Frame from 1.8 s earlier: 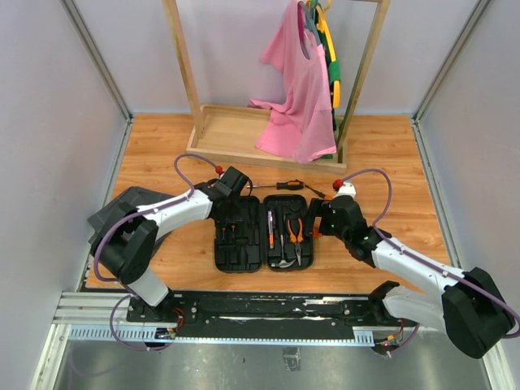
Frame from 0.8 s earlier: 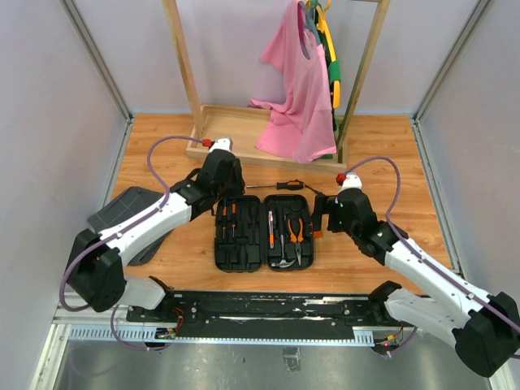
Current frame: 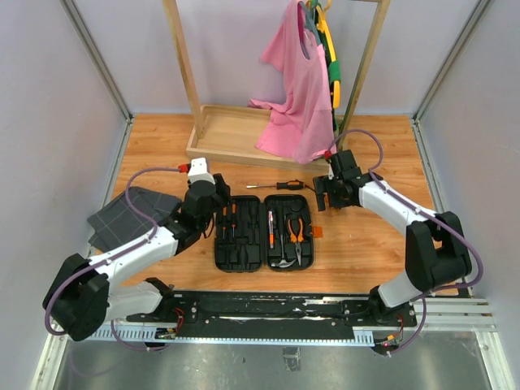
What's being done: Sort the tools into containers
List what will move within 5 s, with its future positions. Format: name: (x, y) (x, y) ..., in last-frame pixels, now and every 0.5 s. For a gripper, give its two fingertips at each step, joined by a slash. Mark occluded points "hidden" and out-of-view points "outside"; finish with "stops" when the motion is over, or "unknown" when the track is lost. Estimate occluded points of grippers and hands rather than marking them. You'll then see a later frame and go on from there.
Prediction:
orange-handled screwdriver: (323, 195) (323, 195) (323, 195) (323, 195) (325, 196) (329, 200) (335, 206) (314, 202) (280, 206) (268, 209) (274, 204)
robot's right gripper: (321, 207)/(345, 203) (323, 207)/(346, 202) (322, 208)/(342, 203) (321, 203)/(339, 198) (325, 203)/(334, 200) (330, 213)/(337, 212) (335, 217)/(343, 217) (315, 219)/(321, 218) (277, 227)/(283, 223) (273, 223)/(278, 218) (280, 218)/(286, 213)

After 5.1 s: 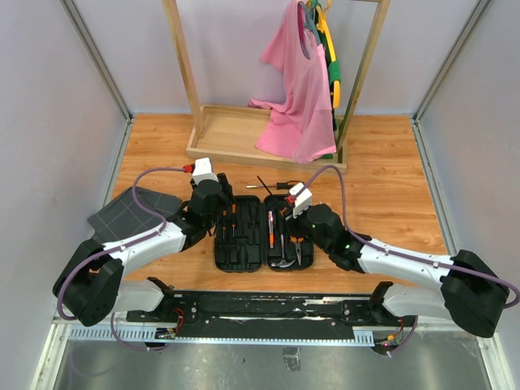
orange-handled screwdriver: (276, 202) (282, 194) (286, 197) (290, 226) (285, 237) (282, 244) (283, 243) (283, 241) (284, 241) (286, 227) (277, 209)
robot's left gripper: (216, 188)/(230, 185) (215, 188)/(230, 185) (215, 188)/(230, 185) (200, 180)/(220, 175) (224, 197)/(242, 198) (247, 213)/(261, 220) (265, 237)/(275, 248) (274, 250)/(278, 256) (275, 251)/(275, 252) (271, 242)/(272, 242) (265, 227)/(265, 227)
robot's right gripper: (282, 216)/(289, 212) (290, 209)/(296, 204) (296, 209)/(302, 203) (297, 224)/(300, 216) (296, 237)/(296, 229) (298, 237)/(295, 230) (298, 234)/(296, 227) (298, 234)/(296, 227) (298, 234)/(296, 227) (300, 239)/(295, 223) (293, 235)/(300, 213)

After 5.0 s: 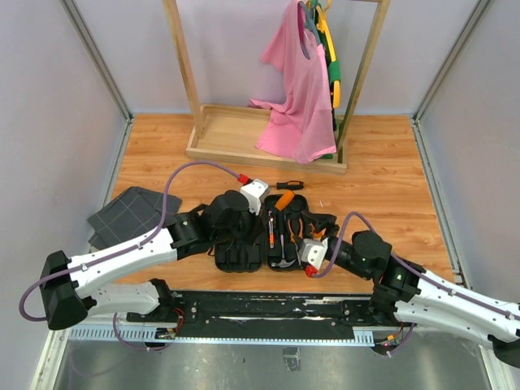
orange-handled screwdriver: (277, 209) (268, 202) (260, 196) (258, 194) (268, 195) (270, 196) (281, 199) (279, 201) (266, 203) (257, 210) (255, 215)
robot's left gripper: (265, 227)/(265, 228) (260, 221)/(261, 221) (253, 216)/(253, 216) (253, 214)/(253, 214) (263, 216)/(263, 216) (264, 217)/(267, 219) (255, 209)/(269, 215) (228, 202)/(242, 201) (209, 197)/(222, 193) (205, 194)/(217, 189) (209, 200)/(221, 195)
robot's right gripper: (293, 235)/(300, 213) (285, 217)/(305, 202) (275, 216)/(296, 208) (283, 190)/(298, 191) (268, 187)/(276, 189) (267, 189)/(271, 190) (276, 192)/(280, 193) (279, 196)/(285, 196) (256, 198)/(263, 197) (251, 206)/(257, 206) (249, 211)/(255, 211)

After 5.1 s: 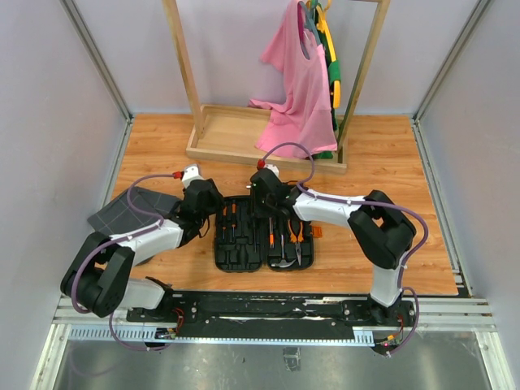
robot's left gripper: (209, 199)/(221, 195) (211, 198)/(222, 193) (210, 197)/(222, 193) (210, 197)/(222, 193) (211, 196)/(222, 192) (213, 196)/(224, 191) (213, 204)/(222, 201) (218, 209)/(222, 208) stops
robot's right gripper: (250, 212)/(256, 212) (248, 210)/(256, 209) (247, 208)/(257, 208) (255, 201)/(266, 199) (253, 199)/(258, 198) (252, 207)/(258, 205) (253, 206)/(258, 205) (254, 206)/(258, 205) (255, 204)/(259, 203) (256, 200)/(262, 198) (260, 201)/(264, 200)

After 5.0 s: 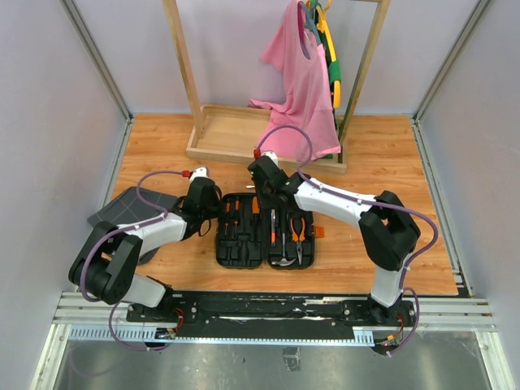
robot's right gripper: (260, 202)/(264, 201) (256, 214)/(260, 213) (254, 221)/(258, 220) (255, 221)/(257, 220) (255, 220)/(256, 219) (255, 222)/(255, 222) (256, 225)/(256, 225) (256, 227)/(256, 227) (255, 228)/(256, 227) (251, 225)/(256, 223) (250, 223)/(255, 222)

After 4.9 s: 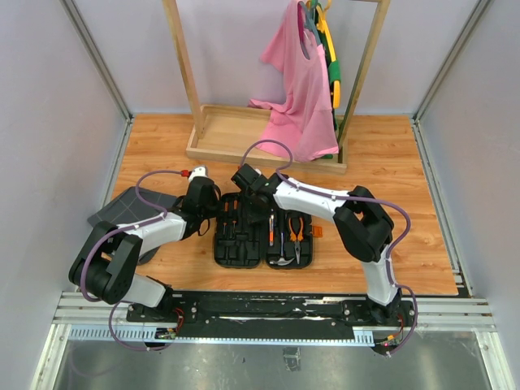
robot's left gripper: (219, 205)/(220, 205) (219, 205)/(220, 204) (219, 205)/(220, 204) (219, 205)/(220, 204) (219, 205)/(220, 204) (219, 205)/(220, 204) (219, 204)/(220, 204) (218, 206)/(220, 206) (219, 210)/(220, 209) (213, 211)/(220, 209) (210, 212)/(217, 210)
robot's right gripper: (250, 223)/(255, 222) (252, 221)/(257, 220) (251, 216)/(255, 215) (253, 215)/(255, 215) (255, 220)/(255, 220) (253, 215)/(255, 215) (255, 186)/(264, 184) (279, 201)/(290, 198) (281, 191)/(295, 184) (273, 184)/(284, 173) (276, 191)/(284, 179)

